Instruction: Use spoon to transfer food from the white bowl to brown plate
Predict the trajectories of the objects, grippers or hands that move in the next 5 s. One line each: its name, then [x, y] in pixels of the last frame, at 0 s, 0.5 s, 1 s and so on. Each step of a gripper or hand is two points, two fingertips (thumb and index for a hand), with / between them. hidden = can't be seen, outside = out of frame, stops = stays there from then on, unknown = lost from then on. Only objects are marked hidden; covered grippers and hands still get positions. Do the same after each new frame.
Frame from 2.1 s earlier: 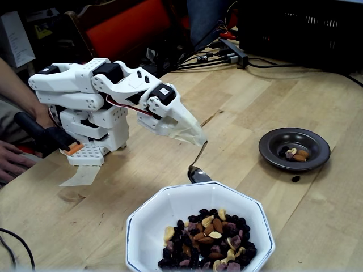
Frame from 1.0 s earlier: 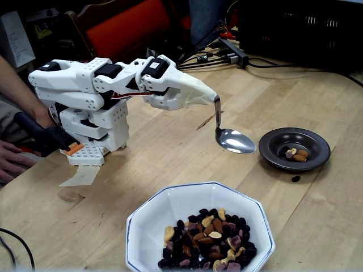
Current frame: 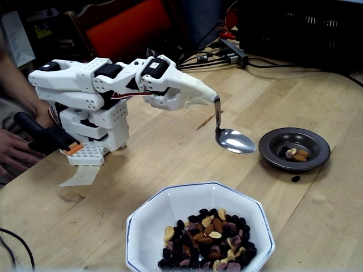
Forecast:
metal spoon: [230, 135] [230, 135] [230, 135] [230, 135] [231, 132] [232, 115] [240, 100] [258, 86] [230, 126] [176, 179] [134, 209]
white taped gripper: [216, 95]/[213, 102] [216, 95]/[213, 102] [216, 95]/[213, 102] [216, 95]/[213, 102] [216, 91]/[213, 99] [214, 73]/[211, 82] [221, 55]/[217, 63] [242, 34]/[238, 43] [225, 69]/[219, 78] [179, 123]/[172, 129] [140, 153]/[133, 158]
hand on the left: [45, 155]/[39, 162] [10, 110]/[19, 138] outside outside outside outside outside outside outside outside outside
hand on the right: [32, 137]/[51, 139] [26, 114]/[44, 126] outside outside outside outside outside outside outside outside outside

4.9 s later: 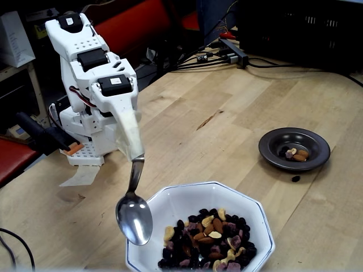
metal spoon: [134, 209] [134, 207] [136, 207] [158, 196] [155, 203] [156, 222] [171, 222] [181, 229] [191, 237] [199, 243] [198, 241]
white taped gripper: [140, 155]/[133, 159] [139, 148]/[132, 155] [136, 151]/[129, 157] [157, 141]/[150, 148] [161, 150]/[153, 156] [164, 172]/[157, 177] [184, 175]/[176, 179] [198, 184]/[191, 188] [212, 193]/[205, 196] [224, 199]/[217, 203] [224, 199]/[218, 203]

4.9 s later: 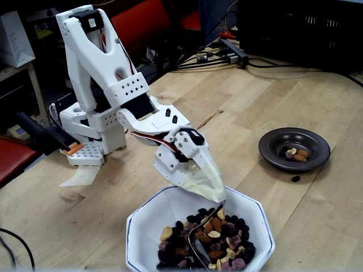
metal spoon: [199, 241] [193, 240] [191, 241] [198, 234] [226, 216] [232, 211] [236, 209] [240, 209] [250, 200] [258, 183] [258, 163]
white octagonal bowl: [200, 236] [200, 236] [200, 236] [200, 236] [214, 231] [223, 227] [229, 224] [232, 222] stops
portion of nuts and dried fruit: [222, 239] [222, 239] [222, 239] [222, 236] [240, 218] [245, 215] [249, 213] [253, 212] [262, 208] [269, 195] [266, 173]
white taped gripper: [225, 198]/[218, 202] [222, 203]/[216, 206] [220, 205]/[213, 208] [225, 194]/[218, 198] [245, 173]/[239, 177] [248, 170]/[242, 174] [249, 168]/[244, 173] [251, 168]/[245, 173] [251, 153]/[245, 160] [250, 133]/[244, 141] [248, 112]/[242, 120]

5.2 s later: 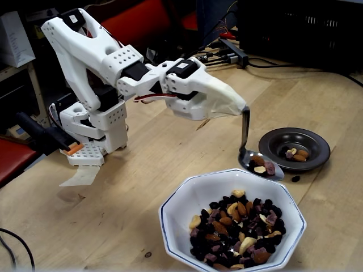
metal spoon: [257, 158] [259, 134] [271, 114] [279, 93] [278, 85] [267, 101] [258, 119] [259, 120] [258, 130] [258, 141] [261, 142]
portion of nuts and dried fruit: [261, 166] [264, 141] [276, 120] [284, 98] [283, 89] [272, 107] [263, 125] [264, 126] [264, 136] [265, 148] [271, 150]
white taped gripper: [246, 105]/[241, 114] [249, 83]/[244, 91] [261, 66]/[257, 74] [268, 50]/[265, 57] [267, 44]/[264, 51] [261, 62]/[258, 69] [255, 82]/[252, 88] [255, 83]/[253, 89] [256, 92]/[253, 98] [258, 103]/[255, 109] [260, 104]/[257, 109]

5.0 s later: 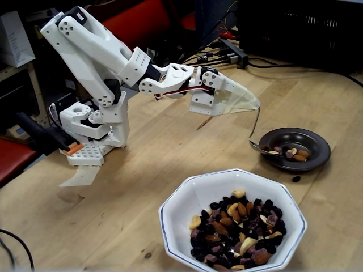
metal spoon: [261, 142] [263, 144] [275, 126] [290, 104] [300, 92] [276, 119] [238, 131] [208, 147] [175, 178] [181, 178] [190, 181]
portion of nuts and dried fruit: [271, 150] [283, 153] stops
white taped gripper: [260, 104]/[257, 109] [260, 104]/[257, 109] [270, 84]/[268, 90] [284, 60]/[281, 67] [293, 46]/[290, 54] [271, 65]/[266, 74] [233, 75]/[227, 84] [203, 93]/[197, 101] [173, 123]/[166, 128] [177, 125]/[170, 132] [188, 129]/[181, 137]

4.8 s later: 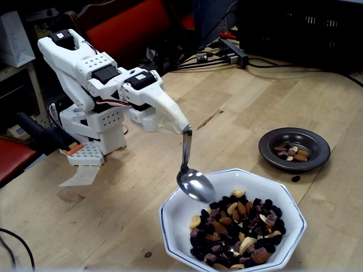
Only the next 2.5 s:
metal spoon: [194, 176] [184, 188] [185, 209] [188, 210] [193, 203] [208, 161]
white taped gripper: [189, 125]/[182, 133] [188, 134]/[180, 142] [195, 159]/[188, 164] [199, 159]/[192, 164] [203, 151]/[195, 157] [203, 109]/[197, 117]

